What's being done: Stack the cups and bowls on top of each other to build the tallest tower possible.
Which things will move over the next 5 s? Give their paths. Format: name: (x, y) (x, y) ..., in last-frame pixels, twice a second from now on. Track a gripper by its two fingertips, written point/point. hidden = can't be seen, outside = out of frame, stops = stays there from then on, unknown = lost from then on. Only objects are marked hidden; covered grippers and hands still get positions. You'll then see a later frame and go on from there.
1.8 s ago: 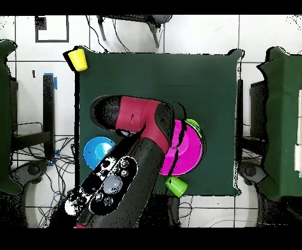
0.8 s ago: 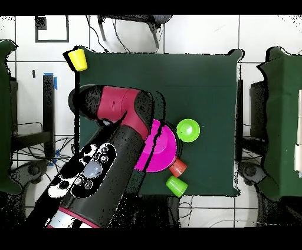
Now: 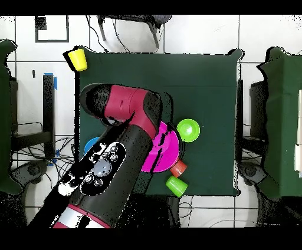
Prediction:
large magenta bowl: (153, 146) (158, 149) (160, 151) (161, 152) (159, 150) (155, 146) (152, 142) stops
gripper: (148, 123)/(148, 123) (155, 126)/(155, 126) (155, 129)/(155, 129) (154, 131)/(154, 131) (153, 129)/(153, 129) (150, 125)/(150, 125) (147, 121)/(147, 121) (145, 119)/(147, 122) (144, 116)/(148, 125) (144, 115)/(148, 124) (141, 113)/(145, 122)

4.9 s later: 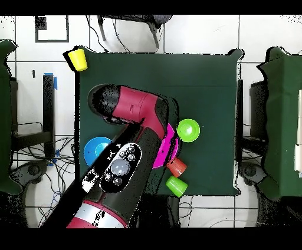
gripper: (141, 113)/(146, 122) (132, 112)/(137, 121) (127, 109)/(132, 117) (124, 106)/(129, 113) (119, 105)/(123, 112) (109, 103)/(113, 112) (108, 104)/(110, 113) (112, 109)/(114, 118) (115, 109)/(117, 119) (114, 101)/(116, 111) (114, 109)/(115, 119)

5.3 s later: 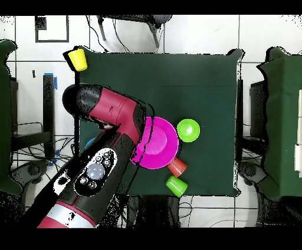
gripper: (115, 117)/(116, 127) (117, 115)/(117, 125) (116, 114)/(115, 123) (115, 118)/(115, 128) (116, 125)/(115, 135) (114, 131)/(113, 140) (114, 133)/(113, 141) (116, 133)/(114, 142) (113, 136)/(111, 142) (109, 139)/(109, 139) (110, 139)/(110, 140)

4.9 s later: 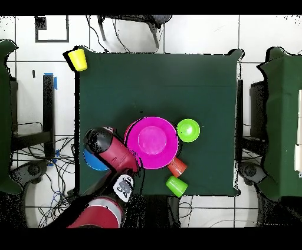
blue bowl: (100, 154) (107, 162) hidden (93, 155) (105, 150) hidden hidden (175, 142) (181, 139) (186, 136) (188, 134)
gripper: (110, 139)/(110, 139) (105, 149)/(105, 149) (94, 157)/(94, 157) (92, 141)/(92, 141) (109, 126)/(109, 126) (101, 120)/(101, 120) (115, 112)/(115, 112) (171, 107)/(171, 107) (193, 104)/(193, 104) stops

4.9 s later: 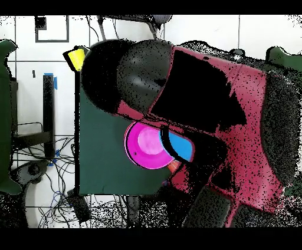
blue bowl: (187, 134) (190, 134) (195, 135) (200, 138) (203, 139) hidden (209, 136) (209, 135) (208, 137) (199, 142) (192, 145)
gripper: (192, 104)/(192, 104) (192, 104)/(192, 104) (197, 108)/(197, 108) (199, 112)/(199, 112) (200, 115)/(200, 115) (197, 115)/(197, 115) (195, 115)/(195, 115) (195, 115)/(195, 115) (196, 116)/(196, 116) (189, 124)/(189, 124) (180, 128)/(180, 128)

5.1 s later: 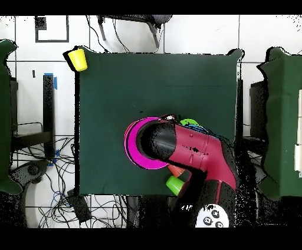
large magenta bowl: (153, 143) (157, 146) (176, 150) (167, 147) (155, 149) (148, 151) (150, 153) (152, 155) (154, 155) (158, 145) (157, 143)
blue bowl: (192, 144) (186, 149) (181, 150) (168, 149) (152, 152) (146, 156) (148, 156) (152, 157) (153, 156) (158, 147) (158, 144)
gripper: (179, 129)/(179, 129) (172, 133)/(172, 133) (165, 136)/(165, 136) (152, 136)/(152, 136) (137, 139)/(137, 139) (134, 141)/(134, 141) (137, 142)/(137, 142) (141, 143)/(141, 143) (144, 143)/(144, 143) (145, 135)/(145, 135) (145, 133)/(145, 133)

